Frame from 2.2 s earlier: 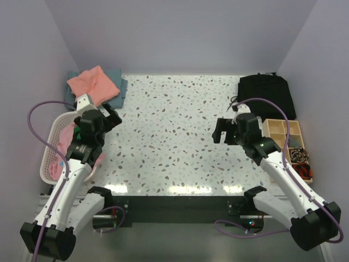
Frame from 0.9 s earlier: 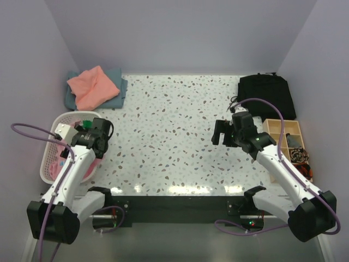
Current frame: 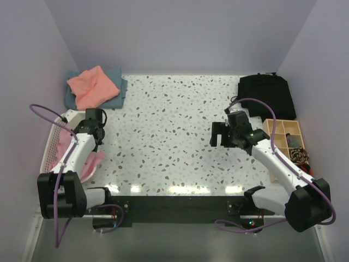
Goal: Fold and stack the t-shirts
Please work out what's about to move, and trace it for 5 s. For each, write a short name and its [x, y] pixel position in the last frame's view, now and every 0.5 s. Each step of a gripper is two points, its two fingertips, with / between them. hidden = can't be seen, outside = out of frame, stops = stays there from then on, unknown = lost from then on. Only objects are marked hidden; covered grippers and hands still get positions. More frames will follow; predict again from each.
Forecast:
pink t-shirt: [73, 154] [73, 154] [73, 154] [73, 154] [73, 152] [72, 148] [95, 115] [159, 125] [188, 140] [188, 145] [188, 145]
robot's left gripper: [84, 141]/[84, 141] [72, 110]/[72, 110] [65, 152]/[76, 136] [60, 166]/[66, 150] [66, 156]/[67, 154] [55, 126]/[55, 126] [91, 79]/[91, 79] [173, 89]/[173, 89] [174, 129]/[175, 129] [149, 139]/[163, 138] [141, 156]/[155, 153]
robot's right gripper: [210, 142]/[229, 143] [211, 144]/[229, 144] [211, 147]/[229, 147] [210, 150]/[227, 150] [209, 151]/[226, 151] [206, 151]/[223, 151] [205, 150]/[222, 150] [208, 145]/[225, 146] [218, 140]/[236, 141] [205, 136]/[222, 134] [178, 132]/[193, 128]

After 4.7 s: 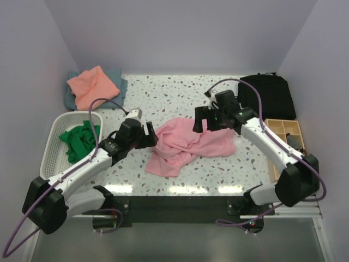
pink t-shirt: [188, 145] [189, 145] [191, 148] [183, 163] [178, 177] [178, 178] [178, 178] [184, 158] [193, 122] [178, 105] [182, 150]
robot's left gripper: [142, 140]/[157, 139] [144, 164]/[156, 160] [157, 156]/[168, 153] [155, 126]/[166, 123] [159, 107]/[171, 105] [121, 132]/[135, 125] [118, 143]/[132, 135] [121, 143]/[135, 135] [132, 139]/[144, 133] [136, 139]/[148, 133] [126, 131]/[139, 125]
robot's right gripper: [193, 130]/[210, 127] [183, 133]/[199, 128] [198, 143]/[214, 139] [178, 178]/[194, 170] [172, 157]/[190, 146] [159, 155]/[173, 142] [146, 156]/[158, 143] [173, 116]/[174, 115] [208, 86]/[208, 86] [187, 56]/[187, 56] [195, 163]/[206, 159]

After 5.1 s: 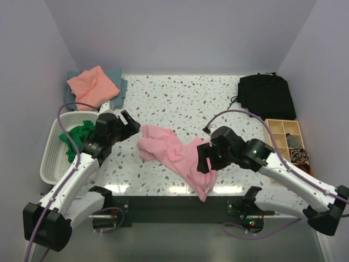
pink t-shirt: [183, 158] [183, 158] [183, 158] [183, 158] [183, 157] [183, 157] [183, 157] [184, 145] [183, 124] [175, 130] [181, 164]
robot's left gripper: [126, 131]/[139, 125] [132, 137]/[145, 132] [138, 137]/[151, 133] [140, 135]/[153, 131] [140, 135]/[152, 131] [142, 127]/[154, 123] [148, 128]/[149, 128] [144, 103]/[144, 103] [118, 75]/[118, 75] [82, 86]/[82, 86] [106, 96]/[106, 96]
robot's right gripper: [198, 168]/[211, 163] [189, 159]/[205, 154] [192, 165]/[205, 161] [196, 161]/[207, 160] [206, 154]/[206, 154] [216, 151]/[216, 151] [218, 151]/[218, 151] [230, 130]/[230, 130] [258, 119]/[258, 119] [262, 110]/[262, 110] [248, 99]/[249, 99]

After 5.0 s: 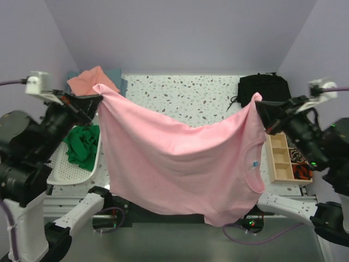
pink t-shirt: [181, 164] [179, 166] [180, 156] [180, 155] stops
robot's left gripper: [102, 94]/[102, 94] [127, 122]/[127, 122] [133, 114]/[133, 114] [123, 116]/[132, 112] [148, 117]/[155, 115] [151, 126]/[158, 124] [143, 126]/[151, 124] [145, 120]/[153, 118] [122, 118]/[131, 113] [125, 122]/[134, 118] [126, 122]/[134, 118]
robot's right gripper: [252, 99]/[253, 98] [234, 116]/[234, 116] [222, 105]/[223, 105] [217, 109]/[234, 110] [208, 127]/[221, 129] [209, 139]/[223, 142] [218, 140]/[234, 143] [220, 113]/[237, 116] [216, 104]/[230, 109] [214, 108]/[224, 111] [218, 113]/[218, 113]

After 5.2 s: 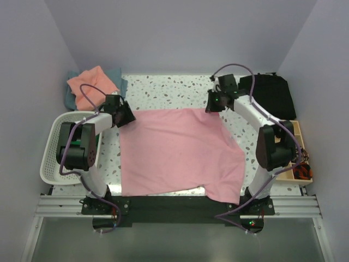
pink t-shirt: [179, 154] [178, 156] [178, 156] [178, 156] [178, 156] [178, 155] [178, 154] [182, 150] [187, 146] stops
robot's left gripper: [127, 123]/[135, 119] [129, 123]/[137, 119] [130, 123]/[137, 120] [130, 123]/[137, 120] [130, 123]/[138, 119] [130, 123]/[138, 119] [130, 122]/[137, 119] [126, 122]/[134, 118] [123, 120]/[132, 116] [124, 116]/[137, 109] [132, 104]/[140, 101]
robot's right gripper: [206, 111]/[207, 111] [192, 148]/[207, 144] [202, 133]/[215, 134] [202, 131]/[211, 135] [201, 131]/[210, 134] [204, 131]/[207, 132] [212, 122]/[212, 122] [223, 92]/[223, 92] [221, 83]/[222, 83] [220, 91]/[220, 91] [218, 92]/[218, 92]

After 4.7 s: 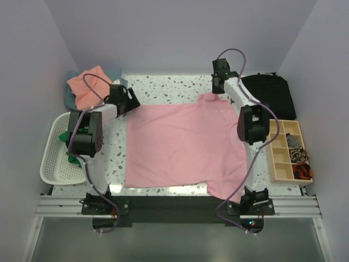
pink t-shirt: [188, 145] [188, 145] [189, 144] [189, 144] [188, 142] [186, 139] [186, 150] [186, 151] [186, 151] [185, 148] [184, 137]
robot's left gripper: [128, 109]/[139, 104] [136, 103]/[137, 103] [131, 106]/[138, 103] [132, 108]/[134, 107] [133, 107]/[133, 107] [131, 96]/[131, 96] [129, 118]/[129, 118] [123, 134]/[132, 130] [129, 120]/[139, 115] [136, 123]/[145, 117] [135, 110]/[144, 105]
robot's right gripper: [219, 93]/[219, 93] [220, 92]/[220, 92] [222, 89]/[222, 89] [222, 92]/[222, 92] [224, 94]/[224, 94] [234, 92]/[234, 92] [236, 117]/[236, 117] [232, 133]/[240, 135] [224, 123]/[232, 125] [221, 127]/[228, 129] [217, 108]/[224, 110]

